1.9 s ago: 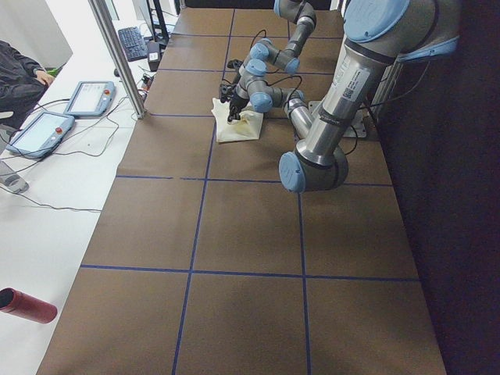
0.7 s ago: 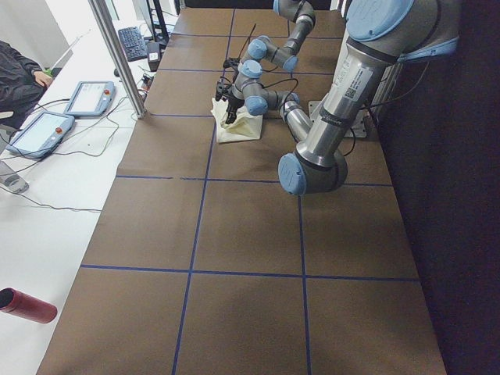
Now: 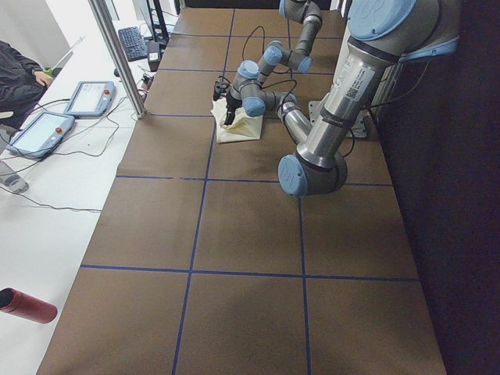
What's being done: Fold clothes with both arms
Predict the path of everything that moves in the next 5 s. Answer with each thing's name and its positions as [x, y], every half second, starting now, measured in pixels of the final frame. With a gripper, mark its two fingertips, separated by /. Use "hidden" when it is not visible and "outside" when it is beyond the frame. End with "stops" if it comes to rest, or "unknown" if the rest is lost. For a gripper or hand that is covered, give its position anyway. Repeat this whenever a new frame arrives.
robot's left gripper: [226, 124]/[227, 109] [226, 124]/[228, 109] [226, 123]/[228, 108] [227, 123]/[229, 108] [232, 125]/[236, 108] [243, 125]/[249, 109] [244, 123]/[250, 112] [243, 124]/[249, 115] [247, 130]/[253, 123] [252, 125]/[253, 123] [255, 119]/[255, 119]
robot's right gripper: [239, 107]/[243, 98] [232, 109]/[235, 98] [215, 102]/[219, 91] [199, 94]/[205, 84] [199, 90]/[205, 81] stops

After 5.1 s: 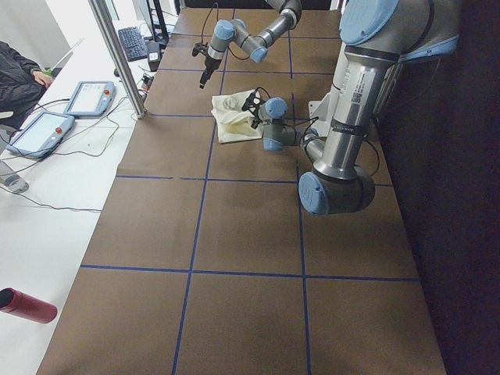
robot's left gripper: [255, 119]/[255, 119] [261, 120]/[261, 120] [261, 126]/[265, 115] [257, 130]/[263, 113] [254, 130]/[261, 114] [258, 127]/[262, 118] [260, 124]/[261, 123] [261, 125]/[263, 119] [262, 122]/[268, 105] [260, 114]/[262, 96] [264, 120]/[264, 102]

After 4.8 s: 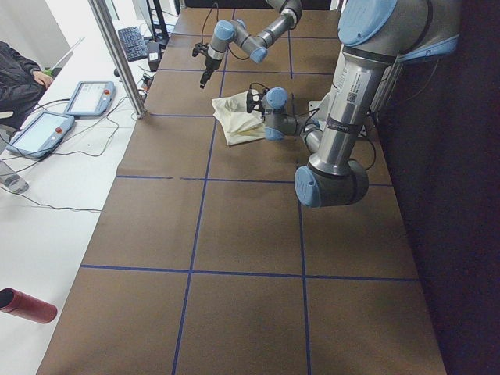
robot's left gripper: [262, 117]/[262, 99] [264, 124]/[263, 107] [263, 128]/[262, 111] [262, 117]/[262, 99] [255, 122]/[254, 104] [255, 130]/[254, 113] [255, 129]/[254, 112] [251, 123]/[250, 105] [241, 127]/[243, 110] [217, 154]/[227, 139] [191, 202]/[207, 185]
robot's right gripper: [202, 88]/[208, 80] [202, 88]/[208, 80] [202, 88]/[208, 80] [202, 88]/[208, 80] [202, 88]/[208, 80] [203, 88]/[208, 80] [203, 88]/[209, 79] [205, 87]/[210, 79] [213, 68]/[216, 60] [225, 36]/[224, 28] [235, 11]/[234, 5]

